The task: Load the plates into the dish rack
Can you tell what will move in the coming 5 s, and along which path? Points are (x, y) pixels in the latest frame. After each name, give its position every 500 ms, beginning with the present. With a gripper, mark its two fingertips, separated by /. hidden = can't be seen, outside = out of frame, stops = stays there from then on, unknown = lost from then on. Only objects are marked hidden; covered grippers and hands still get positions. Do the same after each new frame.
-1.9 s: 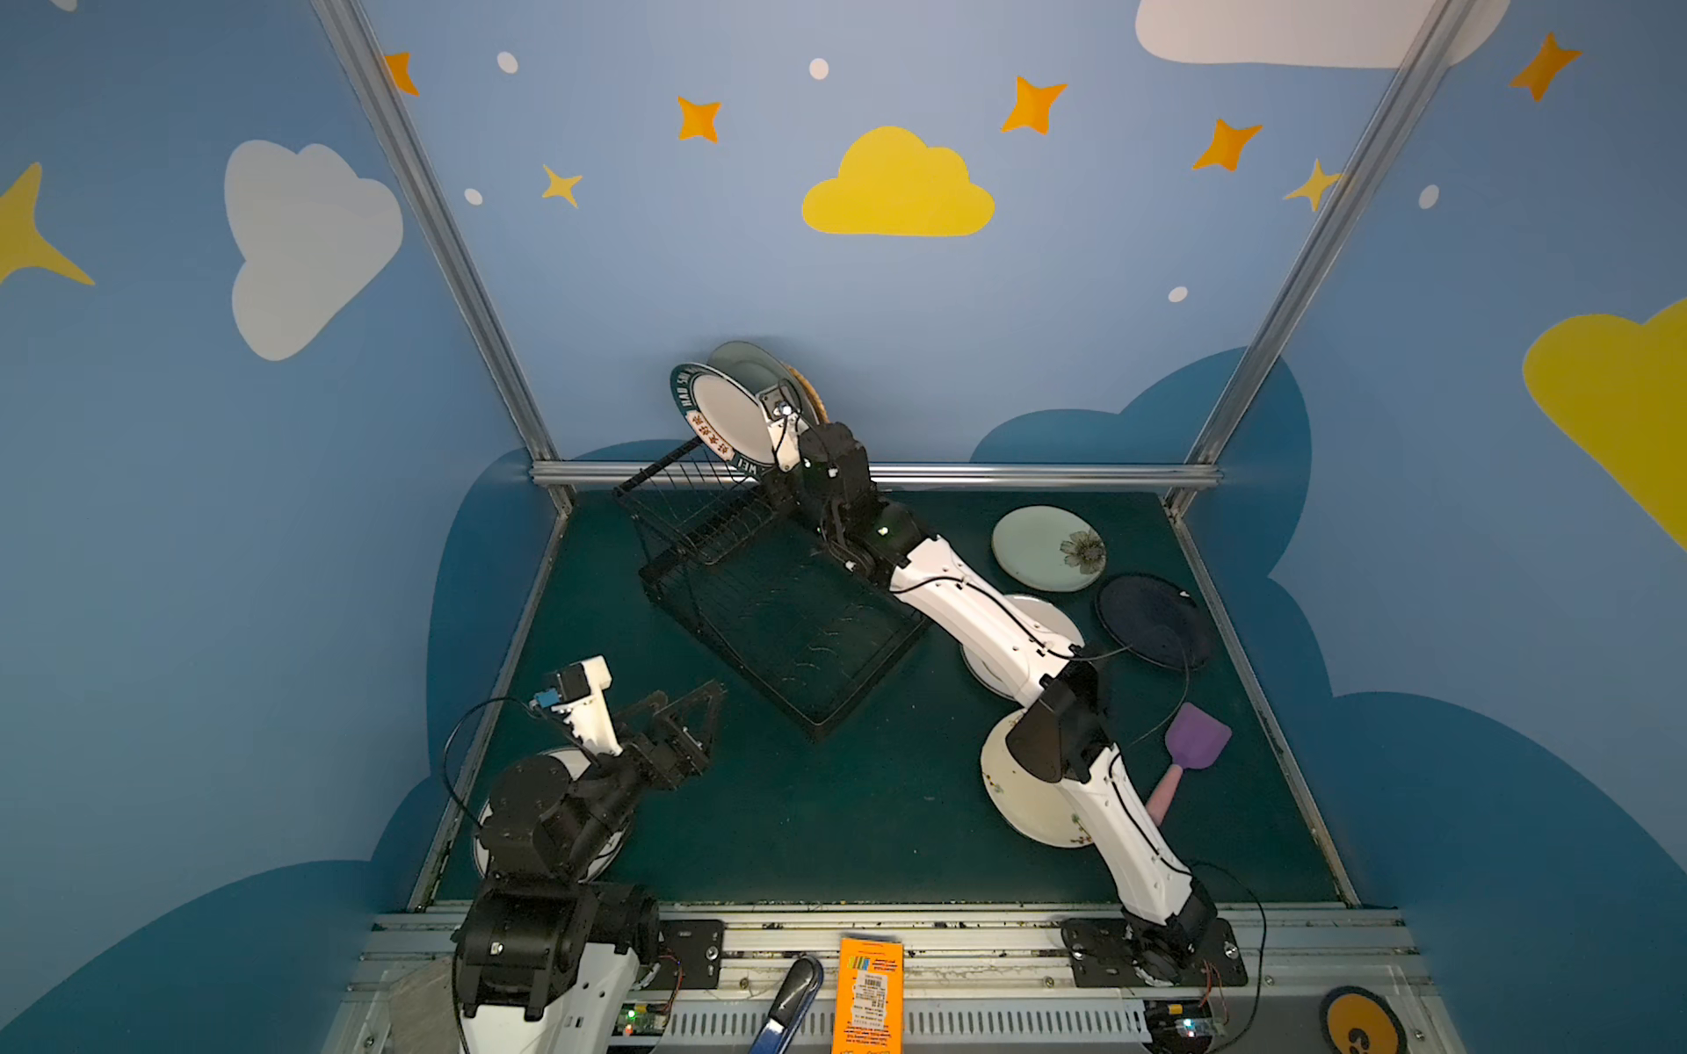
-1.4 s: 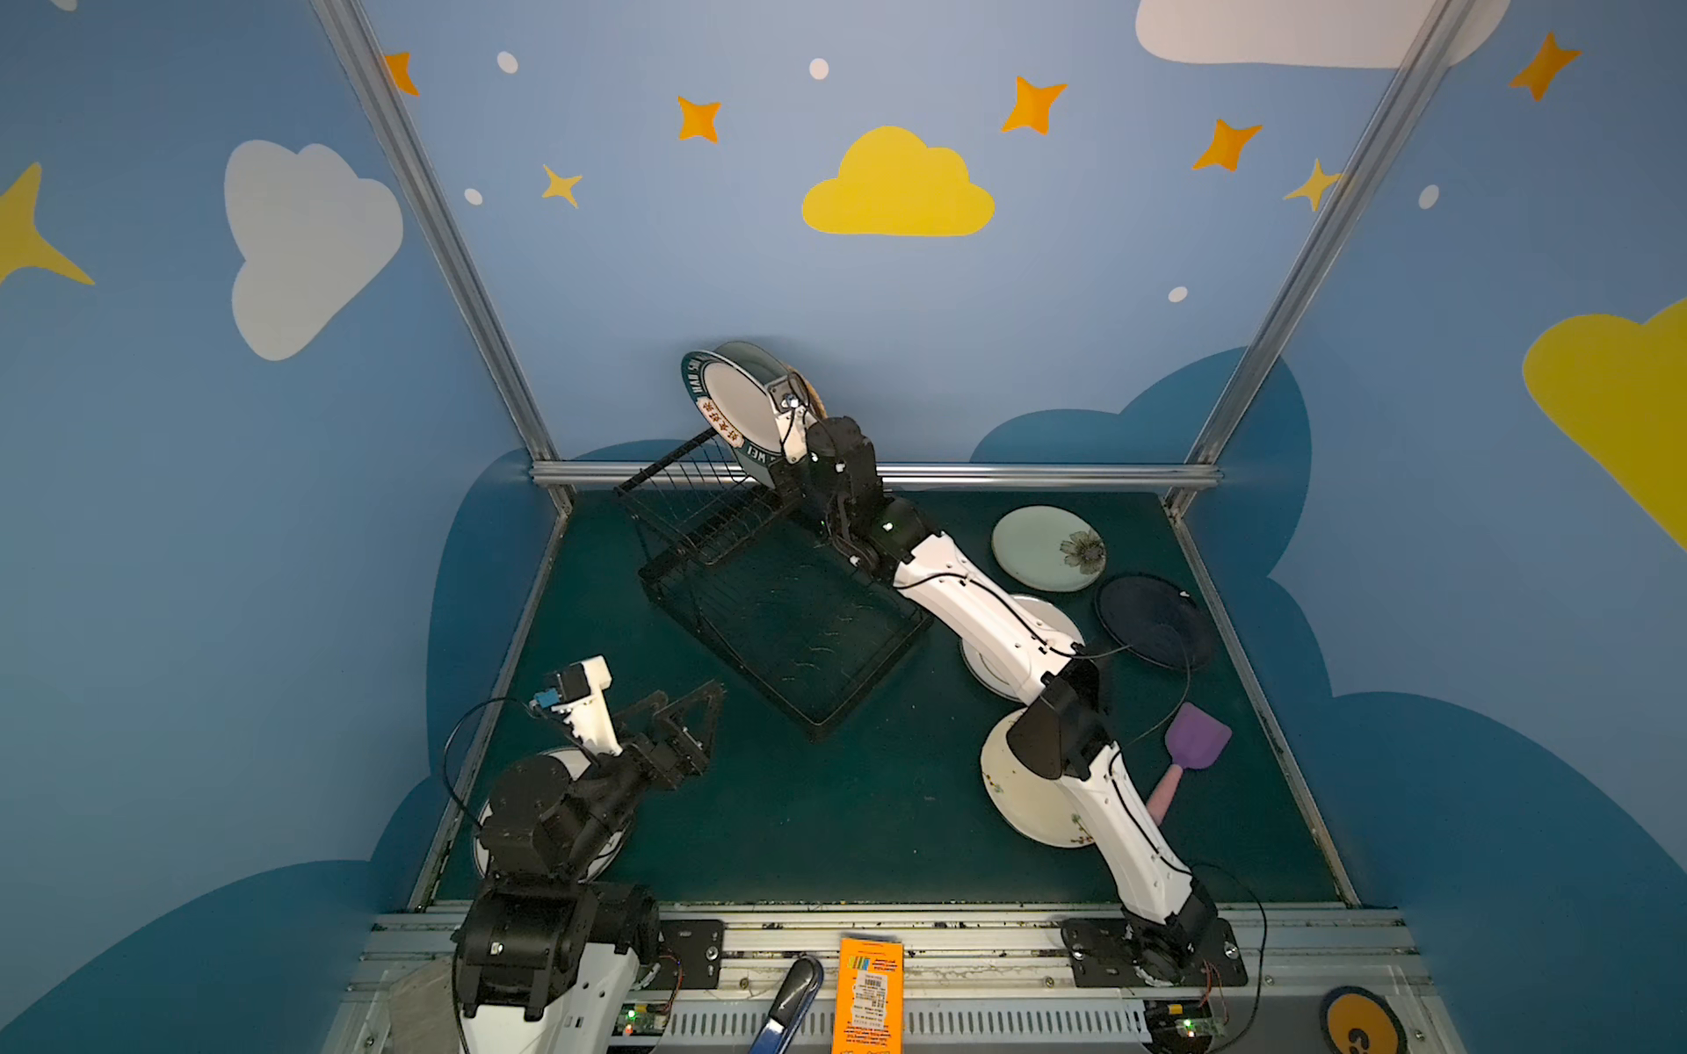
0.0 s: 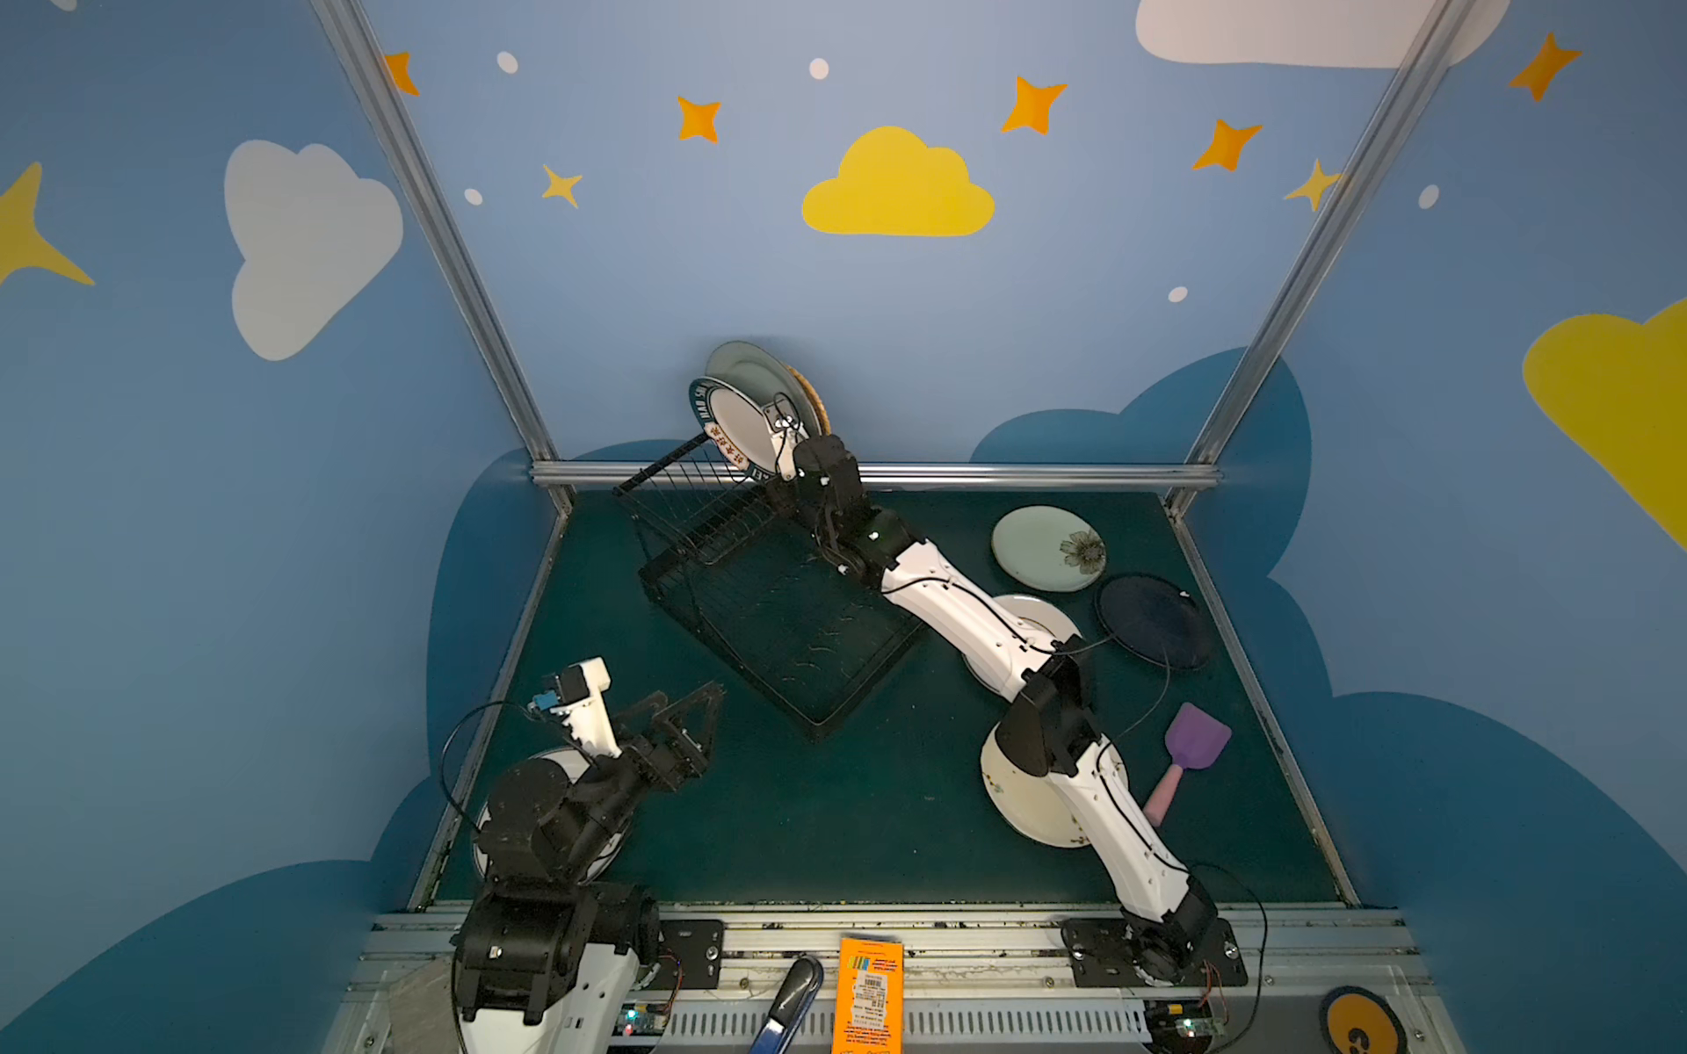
robot's left gripper: (669, 689)/(724, 691) (669, 689)/(723, 691) (668, 689)/(723, 692) (668, 690)/(722, 693) (668, 689)/(722, 693) (668, 689)/(722, 693) (669, 689)/(723, 693) (667, 689)/(721, 692) (664, 691)/(719, 677) (736, 717)/(776, 692) (774, 710)/(806, 683)
robot's right gripper: (787, 443)/(789, 442) (785, 447)/(791, 444) (779, 444)/(790, 440) (770, 439)/(799, 426) (765, 430)/(806, 411) (763, 426)/(810, 405) (766, 417)/(816, 395) (785, 394)/(840, 373) (830, 425)/(889, 398) (912, 532)/(959, 516) (880, 562)/(918, 545)

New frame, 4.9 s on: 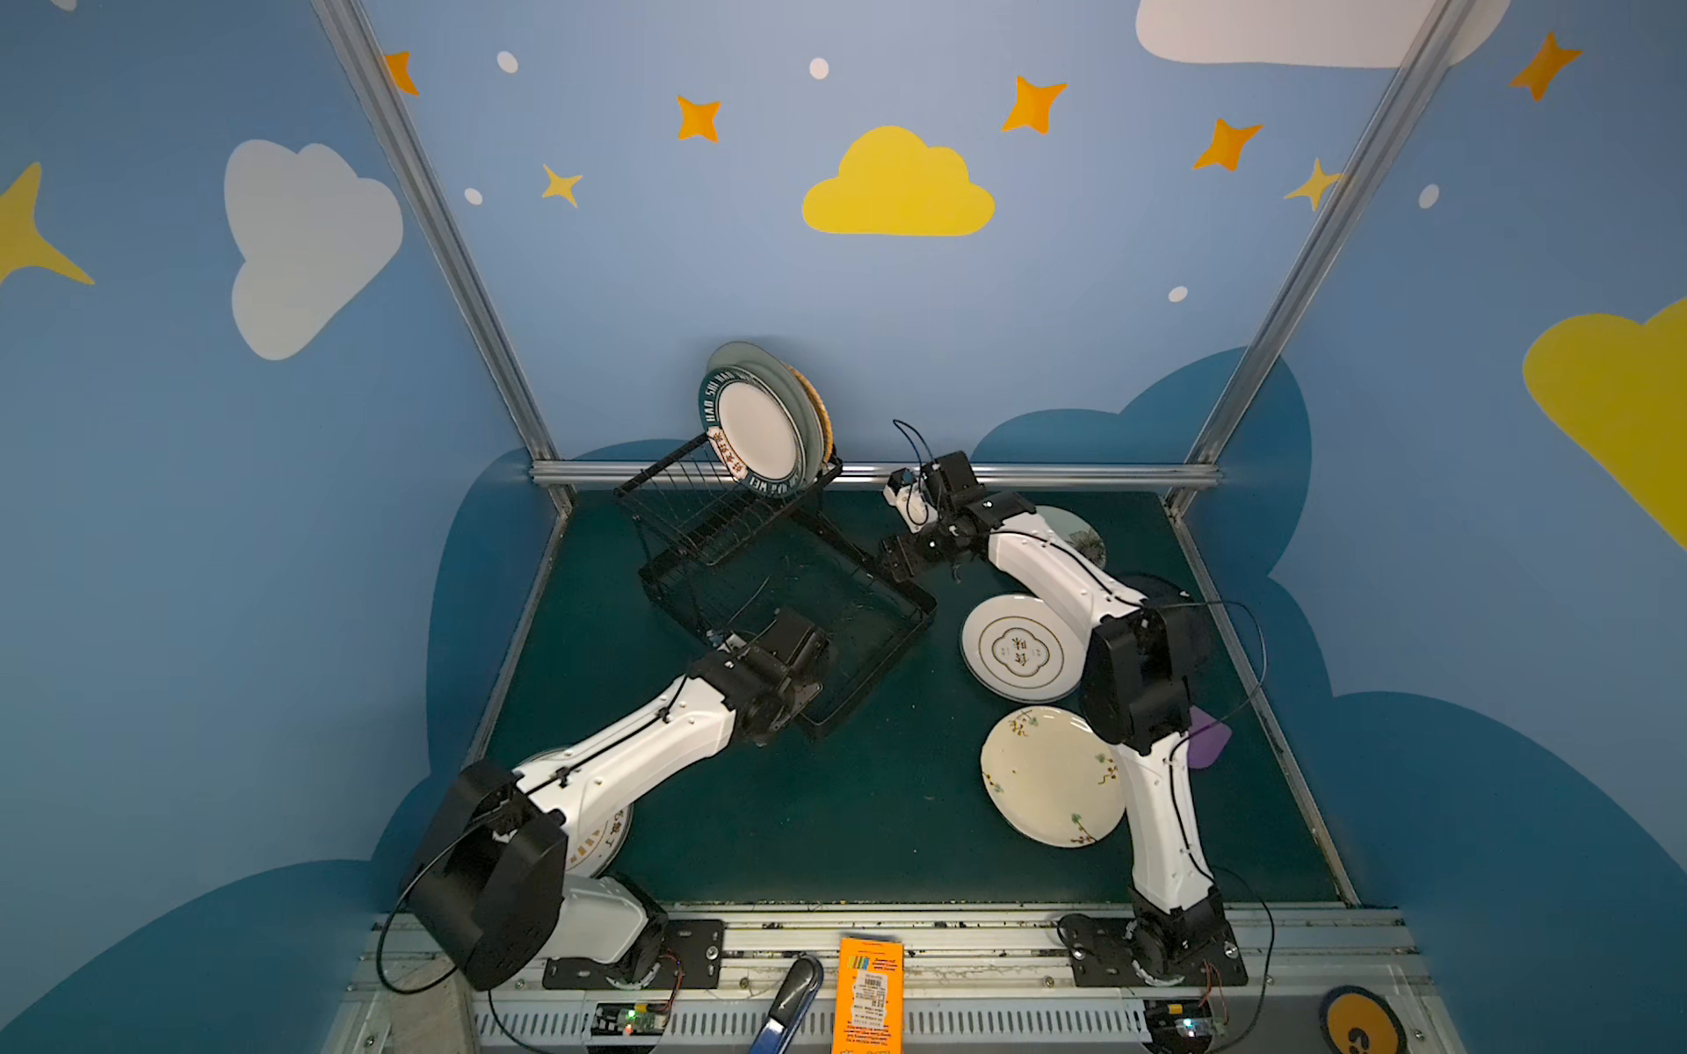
white plate with dark green lettered rim: (756, 430) (756, 430) (756, 430) (756, 430) (771, 432) (792, 435) (848, 442) (859, 448) stops
black wire dish rack: (778, 577) (778, 577) (778, 577) (778, 577) (785, 579) (795, 582) (833, 587) stops
large grey-green plate: (764, 414) (764, 414) (764, 414) (764, 414) (781, 417) (805, 421) (866, 431) (878, 438) stops
orange-rimmed plate: (791, 422) (791, 422) (791, 422) (791, 422) (807, 425) (831, 429) (892, 442) (907, 449) stops
robot's left gripper: (773, 709)/(805, 682) (783, 706)/(809, 683) (783, 706)/(799, 693) (785, 707)/(790, 703) (779, 710)/(780, 709) (773, 713)/(773, 713) (779, 708)/(779, 708) (766, 701)/(766, 701) (747, 703)/(752, 703) (718, 697)/(750, 682) (632, 736)/(689, 689)
robot's right gripper: (880, 563)/(919, 547) (885, 578)/(913, 564) (892, 583)/(904, 577) (901, 584)/(902, 583) (905, 591)/(905, 591) (924, 615)/(924, 615) (957, 650)/(957, 650) (952, 665)/(952, 665) (941, 681)/(941, 681) (941, 682)/(950, 683) (933, 674)/(969, 678)

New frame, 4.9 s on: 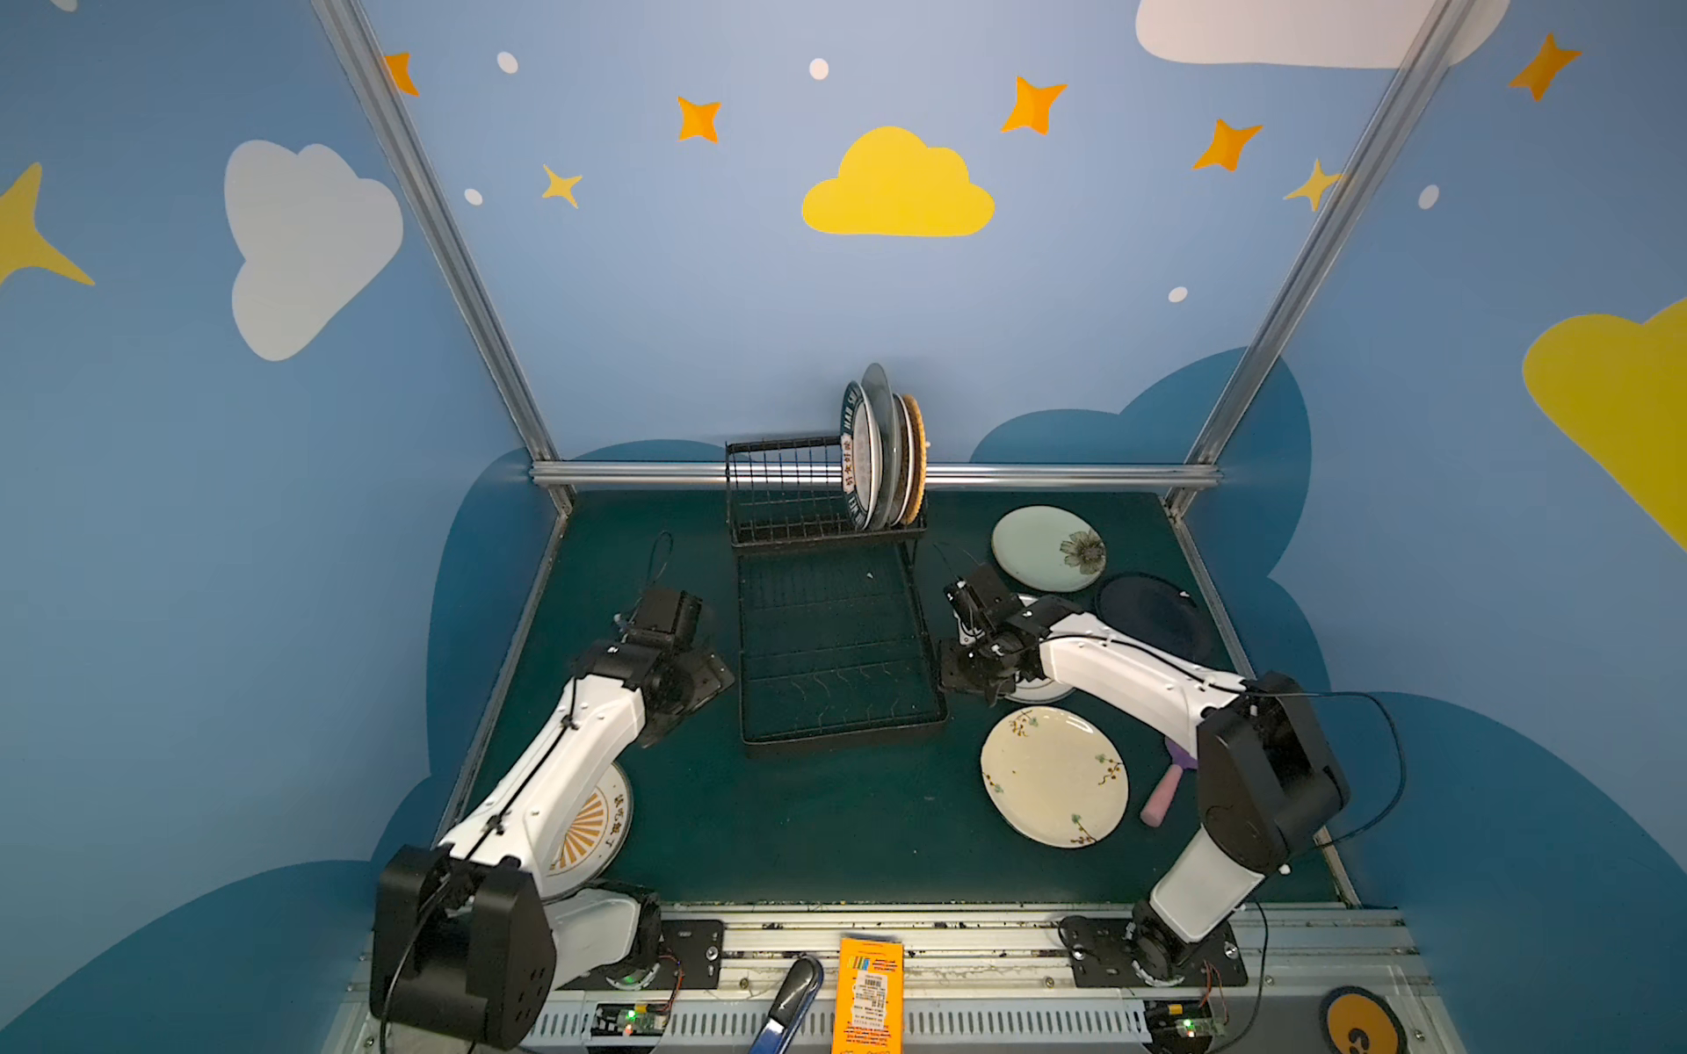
robot's left gripper: (663, 713)/(719, 679) (562, 794)/(601, 725) (499, 838)/(528, 763) (495, 860)/(520, 784) (500, 890)/(518, 811) (502, 892)/(518, 813) (522, 830)/(549, 758) (560, 749)/(589, 687) (602, 709)/(631, 653) (517, 742)/(542, 673) (491, 838)/(517, 763)
robot's right gripper: (937, 679)/(965, 682) (921, 671)/(970, 674) (916, 674)/(965, 675) (910, 680)/(958, 681) (912, 683)/(958, 685) (910, 689)/(955, 691) (909, 691)/(954, 693) (911, 693)/(957, 695) (913, 698)/(959, 698) (896, 697)/(941, 694) (890, 702)/(933, 699)

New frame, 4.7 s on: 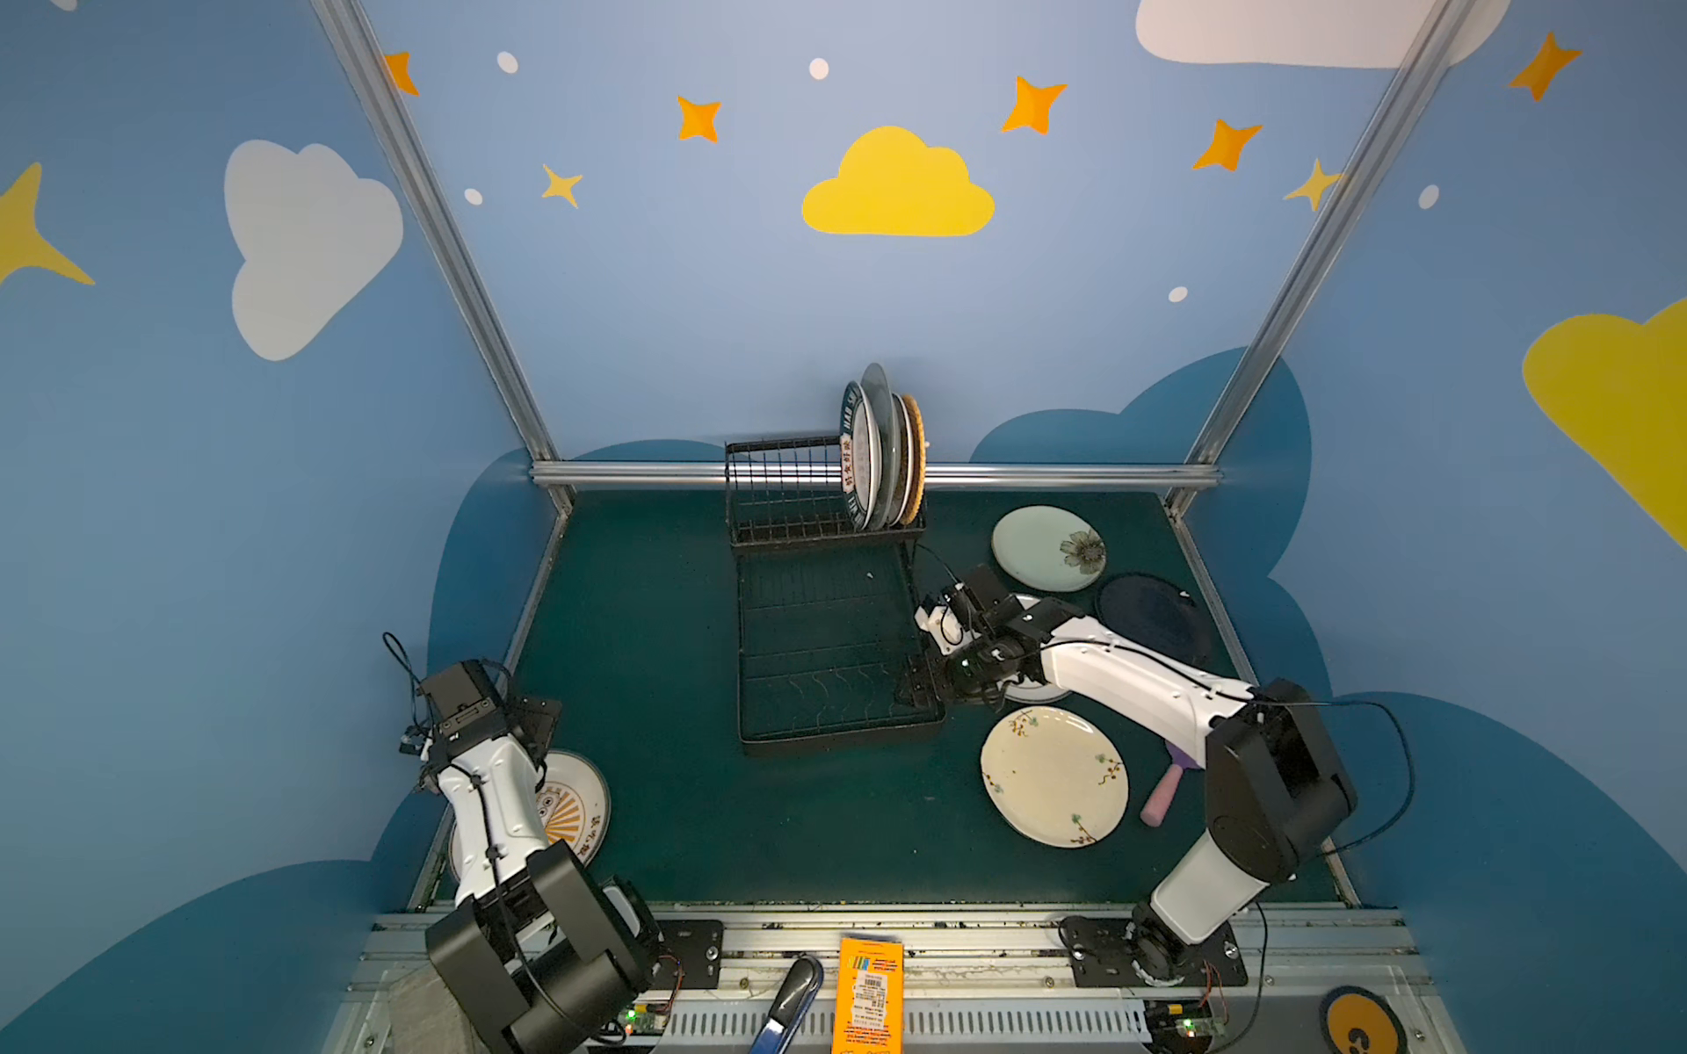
robot's left gripper: (509, 791)/(539, 720) (508, 832)/(531, 758) (537, 759)/(569, 711) (551, 762)/(585, 735) (548, 766)/(579, 742) (555, 768)/(578, 750) (561, 766)/(576, 755) (564, 765)/(575, 757) stops

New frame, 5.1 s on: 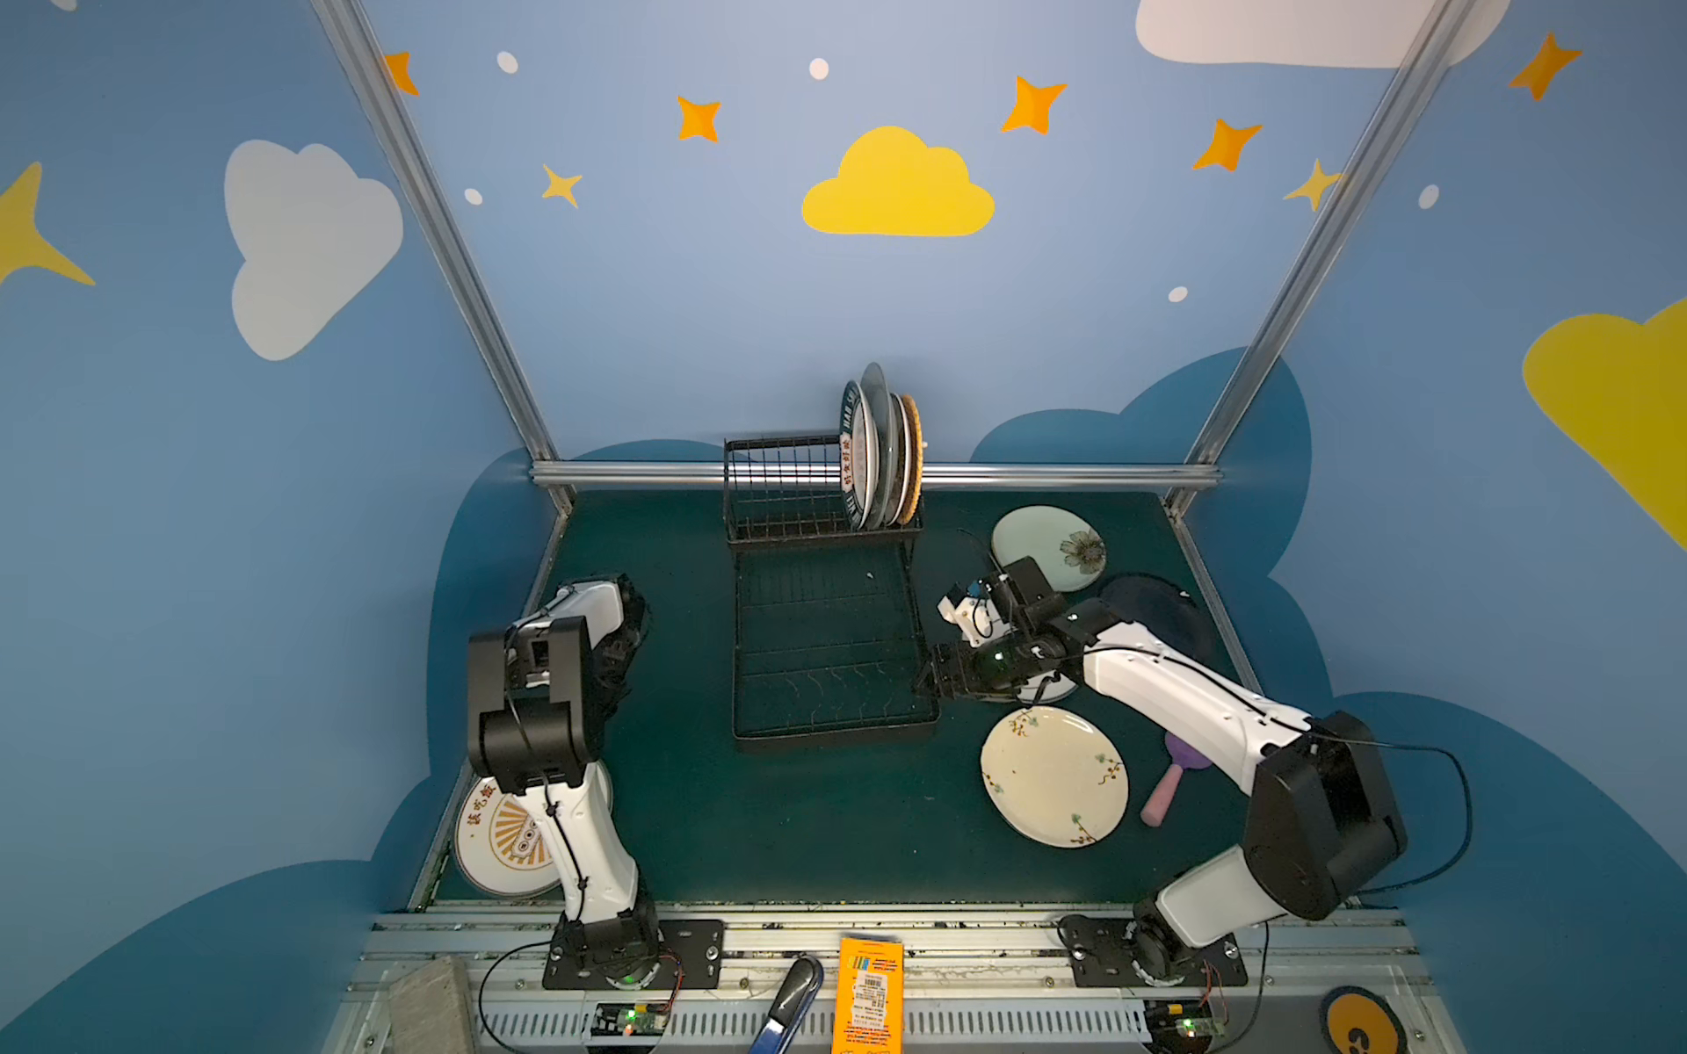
white plate with orange sunburst: (535, 819) (546, 806) (573, 770) (596, 740) (596, 740) (596, 740) (596, 740) (596, 739) (599, 726) (604, 693) (604, 673)
robot's left gripper: (571, 745)/(572, 744) (585, 729)/(585, 729) (647, 673)/(647, 673) (624, 677)/(648, 658) (542, 784)/(569, 713) (568, 796)/(572, 726) (550, 808)/(557, 733) (567, 831)/(569, 758) (595, 775)/(593, 720) (616, 730)/(613, 691) (614, 721)/(611, 705)

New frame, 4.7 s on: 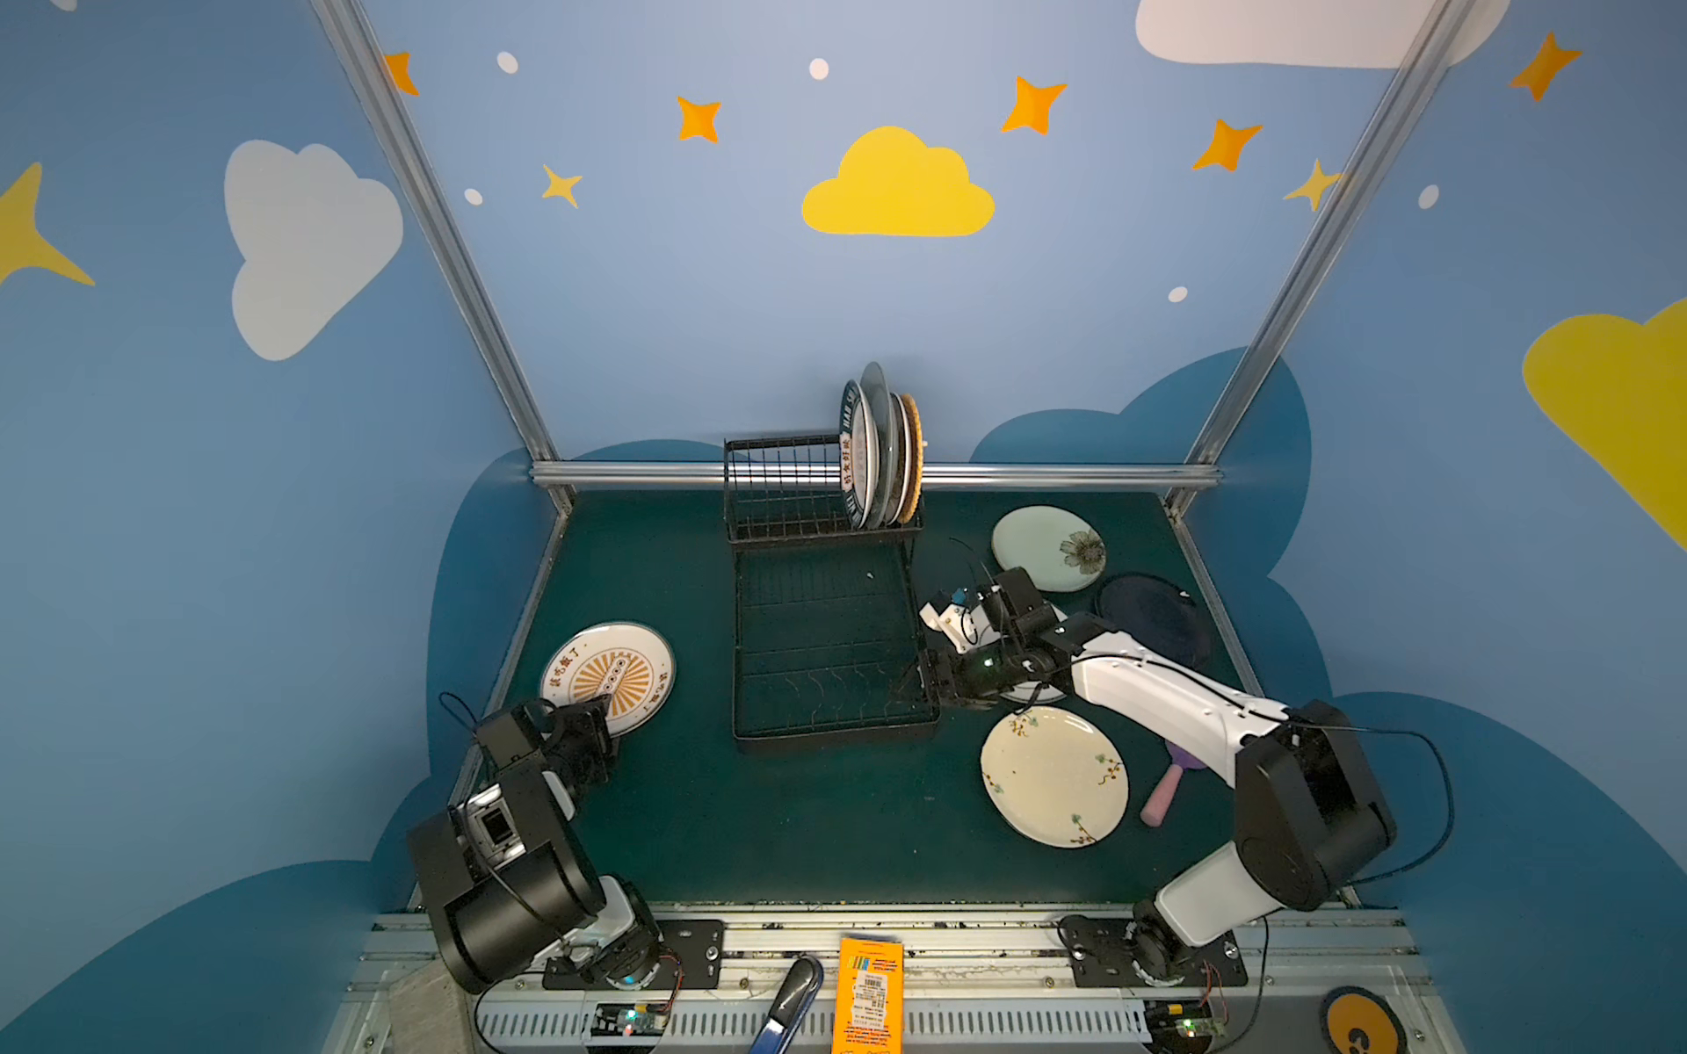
white plate with orange sunburst: (606, 680) (602, 669) (586, 622) (698, 617) (817, 635) (828, 630) (846, 619) (876, 558) (891, 510) (883, 480) (873, 456)
robot's left gripper: (615, 727)/(611, 696) (613, 718)/(612, 716) (576, 670)/(576, 669) (680, 665)/(681, 664) (775, 687)/(775, 686) (785, 681)/(785, 681) (738, 672)/(777, 641) (709, 729)/(758, 693) (733, 721)/(786, 693) (749, 716)/(804, 692) (785, 728)/(842, 708)
robot's right gripper: (893, 693)/(929, 697) (901, 687)/(939, 689) (894, 646)/(924, 645) (889, 615)/(917, 620) (868, 615)/(891, 616) (884, 615)/(884, 615) (907, 604)/(907, 605) (956, 554)/(957, 554) (956, 492)/(957, 492) (946, 476)/(947, 476) (935, 455)/(936, 455)

